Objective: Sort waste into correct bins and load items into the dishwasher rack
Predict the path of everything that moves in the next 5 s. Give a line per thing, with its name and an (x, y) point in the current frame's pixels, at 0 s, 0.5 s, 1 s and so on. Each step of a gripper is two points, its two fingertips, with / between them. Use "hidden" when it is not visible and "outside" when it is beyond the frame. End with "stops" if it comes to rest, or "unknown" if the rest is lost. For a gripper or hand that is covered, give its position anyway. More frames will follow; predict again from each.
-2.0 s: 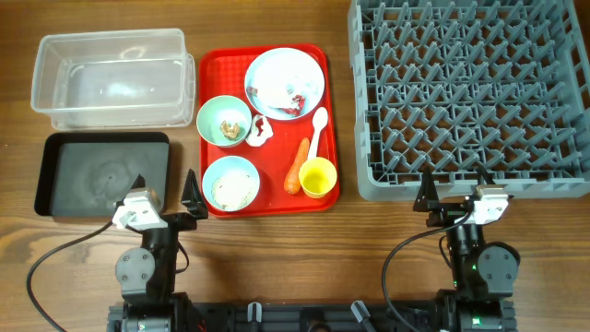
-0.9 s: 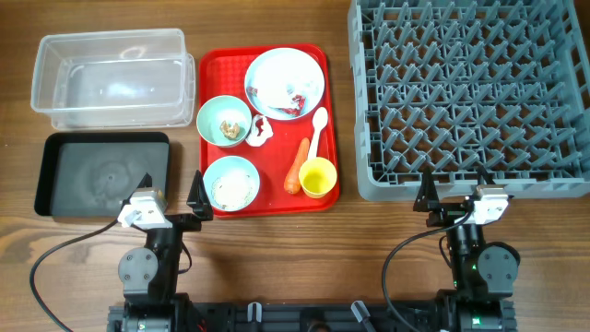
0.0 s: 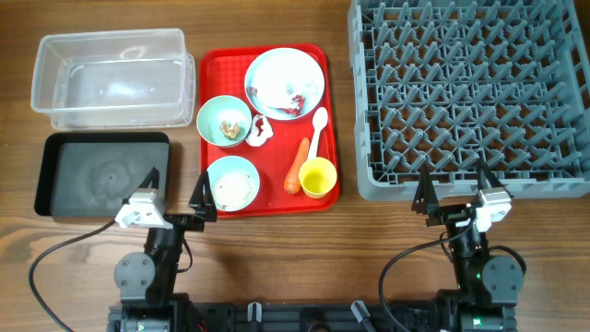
large crumpled white napkin: (277, 85) (277, 85) (277, 85) (277, 85) (277, 85) (277, 85) (277, 85) (278, 85) (264, 72) (189, 34) (140, 90)
robot's left gripper: (157, 170)/(203, 170) (136, 107)/(188, 103) (183, 41)/(233, 36) (202, 47)/(250, 42) (217, 42)/(263, 41) (225, 44)/(270, 43) (246, 60)/(286, 66) (273, 83)/(303, 95) (281, 89)/(281, 89) (159, 34)/(160, 34) (119, 88)/(159, 71)
robot's right gripper: (425, 164)/(477, 159) (429, 143)/(487, 132) (418, 115)/(471, 105) (411, 113)/(459, 109) (410, 120)/(457, 116) (406, 122)/(452, 120) stops

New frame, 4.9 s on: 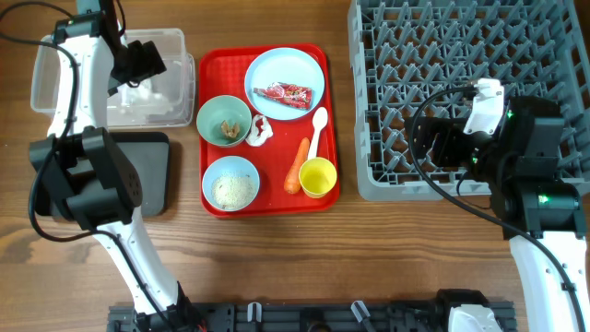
red candy wrapper: (284, 94) (284, 94) (284, 94) (289, 95) (295, 96) (288, 96) (286, 96) (294, 90) (274, 76) (234, 44) (157, 57)
robot's left gripper: (119, 89)/(159, 71) (194, 40)/(238, 40) (270, 71)/(305, 87) (279, 86)/(295, 93) (285, 86)/(285, 86) (267, 73)/(294, 91) (274, 86)/(294, 106) (285, 92)/(285, 92) (268, 74)/(268, 74) (227, 34)/(227, 34) (144, 48)/(146, 47)

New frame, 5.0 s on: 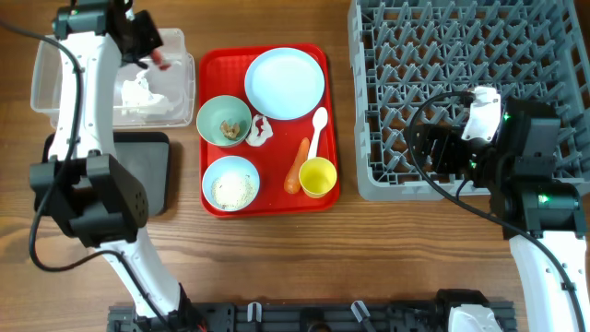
red candy wrapper: (157, 57) (139, 72) (129, 80) (129, 80) (129, 80) (129, 80) (132, 80) (135, 80) stops
small red-stained white tissue: (259, 131) (259, 131) (259, 131) (259, 131) (258, 132) (258, 135) (227, 111) (195, 88) (170, 69) hidden (170, 69)
robot's left gripper: (144, 48)/(146, 47) (145, 60)/(185, 41) (254, 124)/(294, 131) (268, 131)/(295, 139) (257, 131)/(278, 135) (267, 137)/(267, 137) (248, 62)/(248, 62) (129, 43)/(133, 42) (131, 62)/(170, 42) (226, 105)/(265, 101) (247, 116)/(272, 119)

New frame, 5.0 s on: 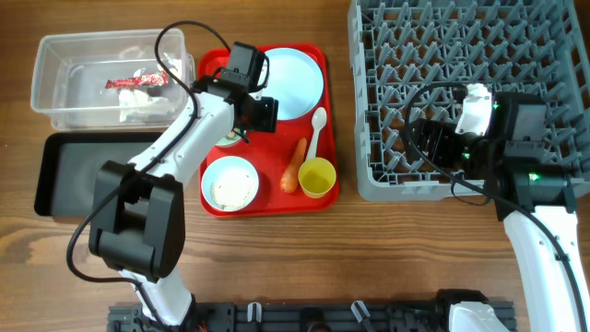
mint green bowl: (222, 121) (223, 121) (224, 123) (219, 128) (151, 172) (136, 156) (110, 150) (124, 127) hidden (224, 116) (222, 116)
brown food scrap: (228, 129) hidden hidden hidden (148, 181) hidden (98, 194) (77, 195) (62, 199) stops
robot's left gripper: (247, 116)/(272, 119) (248, 127)/(259, 128) (252, 127)/(252, 127) (240, 115)/(240, 115) (162, 149)/(162, 149) (128, 143)/(128, 143) (81, 147)/(81, 147) (80, 137)/(80, 137) (225, 103)/(225, 103) (241, 119)/(244, 119) (237, 111)/(282, 128)
robot's right gripper: (402, 130)/(444, 136) (402, 130)/(444, 136) (402, 132)/(444, 137) (402, 132)/(444, 137) (402, 132)/(445, 137) (403, 132)/(445, 138) (402, 136)/(444, 142) (402, 136)/(444, 142) (402, 136)/(445, 142) (402, 137)/(445, 144) (410, 137)/(455, 141)

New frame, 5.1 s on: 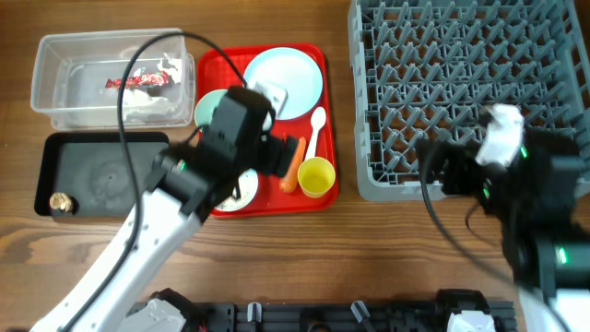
light blue bowl: (230, 184) (230, 184) (228, 177) (225, 169) (207, 161) (133, 153) (118, 145) (112, 146) (115, 146) (121, 142) (196, 142)
white rice: (232, 190) (232, 190) (229, 184) (226, 176) (207, 169) (126, 163) (118, 170) (111, 176) stops
robot's left gripper: (242, 121)/(289, 142) (256, 172)/(291, 180) (261, 176)/(272, 175) (262, 178)/(262, 178) (235, 145)/(235, 145) (144, 134)/(144, 134) (120, 133)/(120, 133) (96, 134)/(96, 134) (95, 134)/(95, 134) (93, 130)/(93, 130) (216, 127)/(216, 127)
robot's right gripper: (419, 143)/(467, 147) (449, 175)/(499, 193) (447, 179)/(496, 199) (447, 177)/(496, 196) (448, 175)/(497, 194) (449, 170)/(498, 189) (446, 167)/(495, 186) stops

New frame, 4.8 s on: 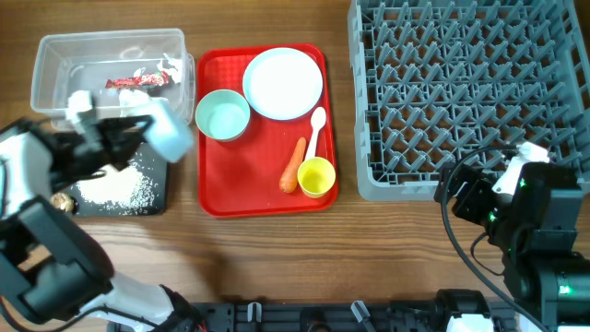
light blue bowl: (164, 129) (243, 160) (236, 168) (228, 176) stops
orange carrot: (293, 166) (293, 166) (293, 166) (293, 166) (293, 166) (286, 164) (269, 143) (160, 138) (109, 168) (120, 177) (118, 175)
robot's left gripper: (152, 119)/(152, 119) (256, 160)/(256, 160) (250, 177)/(251, 177) (258, 144)/(281, 147) (280, 145)/(302, 151) (285, 160)/(295, 164) (284, 145)/(288, 146) (145, 121)/(149, 119) (108, 177)/(111, 173) (109, 182)/(116, 170) (195, 120)/(223, 111)
robot's right gripper: (444, 166)/(493, 185) (442, 166)/(491, 186) (437, 166)/(484, 186) (438, 158)/(486, 177) (435, 158)/(481, 177) stops

